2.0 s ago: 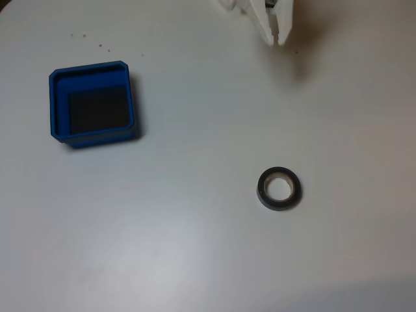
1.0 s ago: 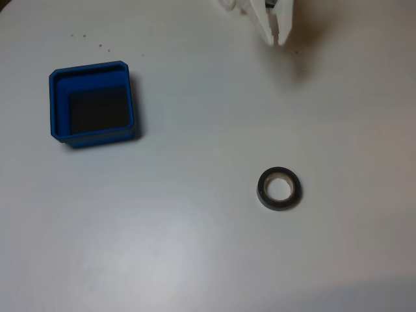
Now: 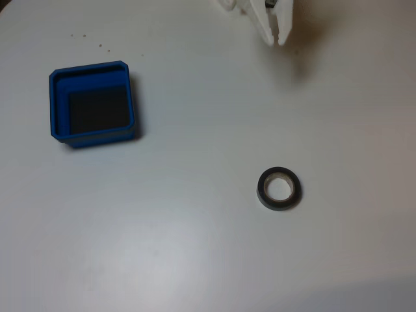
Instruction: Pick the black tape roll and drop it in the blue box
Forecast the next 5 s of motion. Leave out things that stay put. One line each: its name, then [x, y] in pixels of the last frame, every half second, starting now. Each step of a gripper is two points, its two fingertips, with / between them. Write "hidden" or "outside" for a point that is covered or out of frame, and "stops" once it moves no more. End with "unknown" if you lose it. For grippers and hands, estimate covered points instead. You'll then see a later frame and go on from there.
white robot gripper: [271, 45]/[281, 45] [271, 45]/[281, 45] [271, 45]/[281, 45] [270, 48]/[280, 48] [269, 56]/[279, 56] [270, 71]/[279, 70] [270, 95]/[280, 94] [264, 116]/[273, 114] [264, 145]/[274, 144] [263, 160]/[273, 160] [260, 171]/[270, 171]

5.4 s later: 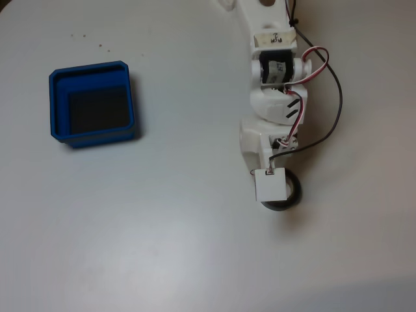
black tape roll: [279, 189] [279, 189] [279, 189] [279, 189] [279, 189] [279, 188] [279, 188] [280, 187] [279, 185] [268, 177] [186, 156]
white robot gripper: [258, 180]/[268, 180] [256, 180]/[267, 180] [255, 181]/[270, 181] [254, 183]/[273, 185] [254, 187]/[272, 188] [254, 190]/[270, 190] [256, 190]/[268, 189] [258, 189]/[268, 189] [257, 187]/[268, 186] [247, 177]/[257, 177] [164, 151]/[176, 154]

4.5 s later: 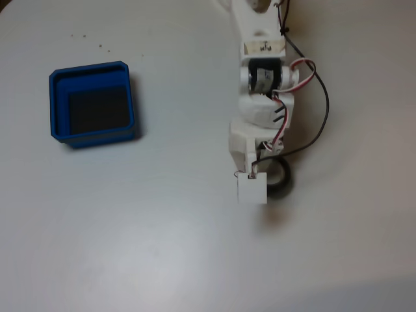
black tape roll: [268, 177] [186, 156] [120, 135] [89, 116] [79, 101] [84, 95] [95, 104] [103, 111] [106, 114] stops
white robot gripper: [247, 177]/[257, 177] [164, 151]/[176, 154] [98, 123]/[110, 129] [69, 99]/[80, 108] [62, 84]/[71, 94] [69, 80]/[77, 89] [80, 89]/[89, 97] [89, 97]/[97, 105] [92, 101]/[102, 110] [93, 103]/[106, 114] [94, 103]/[108, 117]

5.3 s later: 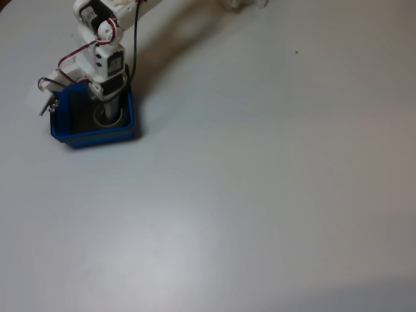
white robot gripper: [94, 103]/[109, 118] [87, 98]/[102, 114] [81, 93]/[95, 109] [67, 77]/[83, 93] [137, 112]/[159, 122] [194, 129]/[219, 134] [244, 138]/[269, 139] [259, 122]/[285, 122] [255, 69]/[281, 70] [252, 29]/[277, 32] [249, 29]/[273, 30]

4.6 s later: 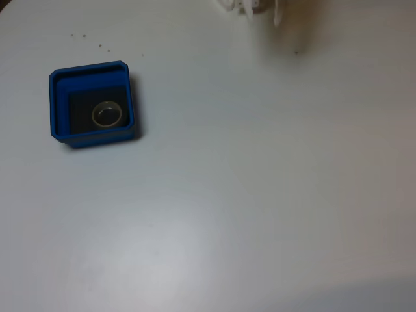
white robot gripper: [251, 21]/[276, 25] [249, 30]/[272, 31] [247, 39]/[269, 38] [246, 49]/[268, 45] [245, 58]/[266, 52] [250, 57]/[273, 55] [254, 57]/[278, 58] [255, 54]/[279, 56] [255, 52]/[279, 55] [255, 52]/[277, 55] [256, 52]/[268, 53]

